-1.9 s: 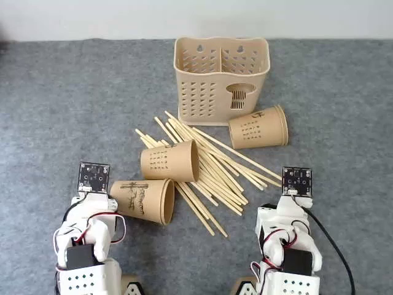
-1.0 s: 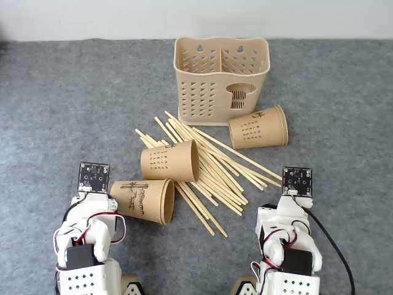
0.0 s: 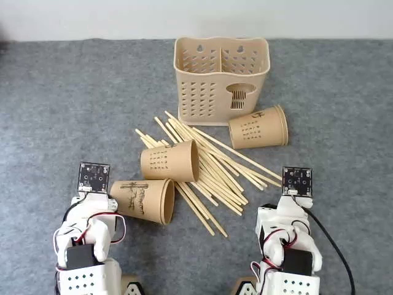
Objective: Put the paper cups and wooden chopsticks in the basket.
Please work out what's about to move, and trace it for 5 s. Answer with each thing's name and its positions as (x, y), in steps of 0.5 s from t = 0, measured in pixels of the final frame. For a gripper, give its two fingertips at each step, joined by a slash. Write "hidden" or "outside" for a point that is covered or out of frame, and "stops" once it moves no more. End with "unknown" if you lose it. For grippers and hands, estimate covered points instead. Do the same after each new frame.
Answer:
brown paper cup: (170, 161) (170, 161) (170, 161) (170, 161) (170, 161) (170, 161) (170, 160) (170, 165) (168, 178) (164, 196) (161, 213)
double-rimmed brown paper cup: (142, 200) (142, 200) (142, 200) (142, 200) (142, 200) (142, 200) (142, 199) (137, 199) (136, 211) (140, 232) (144, 253)
left gripper: (100, 206)/(107, 206) (100, 206)/(107, 206) (100, 205)/(107, 205) (96, 179)/(104, 179) (107, 166)/(120, 167) (134, 180)/(153, 188) (142, 187)/(161, 198) (140, 191)/(158, 204) (138, 198)/(159, 215) (139, 208)/(164, 228) (140, 219)/(168, 240)
right gripper: (268, 206)/(276, 208) (268, 206)/(276, 208) (268, 208)/(277, 209) (282, 191)/(290, 193) (288, 181)/(296, 183) (281, 186)/(290, 188) (280, 187)/(289, 189) (280, 187)/(289, 189) (280, 188)/(288, 189) stops

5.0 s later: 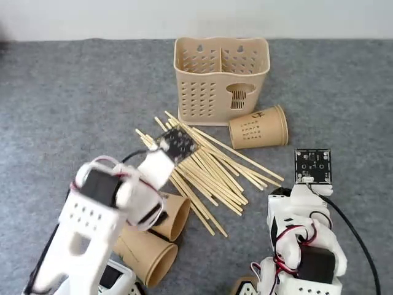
brown paper cup: (161, 213) (161, 213) (161, 213) (160, 214) (159, 213) (152, 208) (145, 202) (139, 192) (138, 184) (145, 181) (143, 180)
left gripper: (140, 219)/(168, 240) (149, 226)/(176, 242) (140, 220)/(162, 235) (150, 220)/(172, 232) (154, 217)/(169, 226) (146, 211)/(158, 218) (138, 204)/(147, 209) (132, 194)/(140, 199) (130, 187)/(137, 191) (134, 180)/(142, 184) (128, 175)/(137, 179)

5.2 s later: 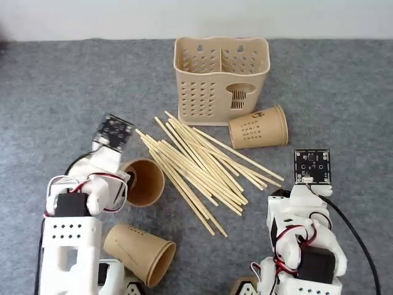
brown paper cup: (139, 181) (126, 178) (120, 160) stops
double-rimmed brown paper cup: (140, 253) (140, 253) (140, 253) (140, 253) (140, 253) (140, 253) (137, 252) (134, 251) (132, 211) (128, 173) (117, 150)
left gripper: (122, 175)/(131, 178) (109, 162)/(119, 163) (100, 151)/(116, 151) (84, 149)/(103, 148) (40, 159)/(62, 153) (1, 177)/(22, 167) (5, 181)/(26, 171) (8, 184)/(29, 175) (13, 188)/(34, 179) (19, 193)/(39, 183) (26, 199)/(45, 189)
right gripper: (279, 191)/(288, 192) (279, 191)/(288, 192) (279, 191)/(287, 192) (266, 191)/(275, 191) (218, 215)/(227, 201) (166, 277)/(175, 237) (161, 269)/(168, 244) (157, 261)/(161, 252) (151, 213)/(157, 205) (144, 167)/(150, 160) (130, 140)/(138, 132)

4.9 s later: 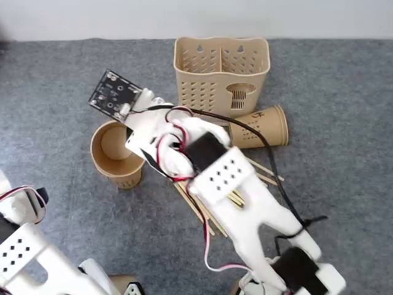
double-rimmed brown paper cup: (259, 128) (259, 128) (259, 128) (259, 128) (259, 128) (259, 128) (259, 128) (243, 125) (214, 122) (183, 119) (146, 117)
right gripper: (131, 140)/(138, 132) (129, 141)/(138, 132) (134, 141)/(150, 126) (167, 127)/(187, 116) (212, 120)/(234, 114) (272, 122)/(296, 125) (267, 125)/(289, 126) (255, 123)/(270, 122) (225, 123)/(237, 119) (190, 124)/(200, 117) (155, 134)/(162, 124)

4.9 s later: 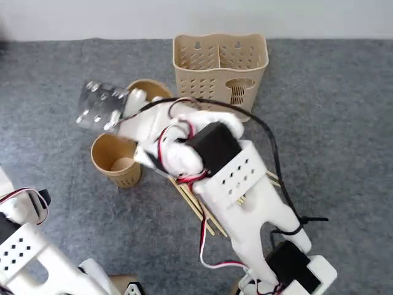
brown paper cup: (117, 161) (122, 162) (117, 161) (117, 161) (117, 161) (117, 161) (127, 136) (145, 94) (170, 60) (225, 55) (246, 55)
double-rimmed brown paper cup: (116, 157) (123, 157) (116, 157) (116, 157) (116, 157) (115, 157) (126, 134) (144, 93) (169, 60) (224, 55) (244, 58)
double-rimmed brown paper cup: (151, 110) (125, 143) (115, 154) (115, 154) (115, 154) (114, 154) (124, 131) (142, 92) (168, 60) (224, 54) (244, 61)
left gripper: (29, 202)/(47, 191) (29, 202)/(47, 191) (29, 202)/(47, 191) (42, 174)/(64, 166) (63, 152)/(89, 147) (81, 154)/(105, 151) (97, 138)/(116, 135) (117, 100)/(131, 100) (143, 69)/(154, 70) (200, 61)/(210, 63) (222, 59)/(232, 61)
right gripper: (160, 130)/(167, 120) (136, 154)/(143, 139) (131, 159)/(133, 111) (201, 147)/(219, 124) (253, 162)/(274, 156) (280, 183)/(295, 183) (287, 191)/(300, 192) (287, 194)/(299, 196) (286, 197)/(299, 199) (284, 197)/(296, 199) (283, 197)/(295, 199)

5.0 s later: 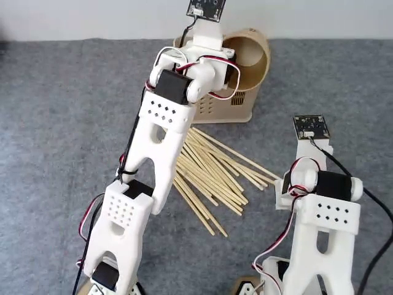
brown paper cup: (246, 55) (249, 53) (250, 47) (249, 46) (243, 65) stops
double-rimmed brown paper cup: (244, 58) (251, 49) (252, 42) (251, 41) (243, 58) stops
double-rimmed brown paper cup: (244, 61) (253, 46) (253, 39) (252, 37) (244, 52) stops
left gripper: (222, 59)/(232, 61) (229, 44)/(249, 47) (229, 21)/(251, 24) (228, 2)/(250, 4) (221, 3)/(241, 3) (216, 16)/(235, 19) (123, 20)/(143, 23) (49, 93)/(70, 89) (55, 149)/(74, 145) (63, 190)/(79, 187) (70, 198)/(85, 195)
right gripper: (283, 197)/(295, 199) (283, 197)/(295, 199) (282, 198)/(294, 200) (281, 199)/(294, 201) (281, 199)/(294, 201) (281, 199)/(294, 201) (281, 199)/(294, 201) (260, 187)/(273, 184) (228, 168)/(243, 162) (198, 155)/(217, 147) (194, 157)/(214, 149)

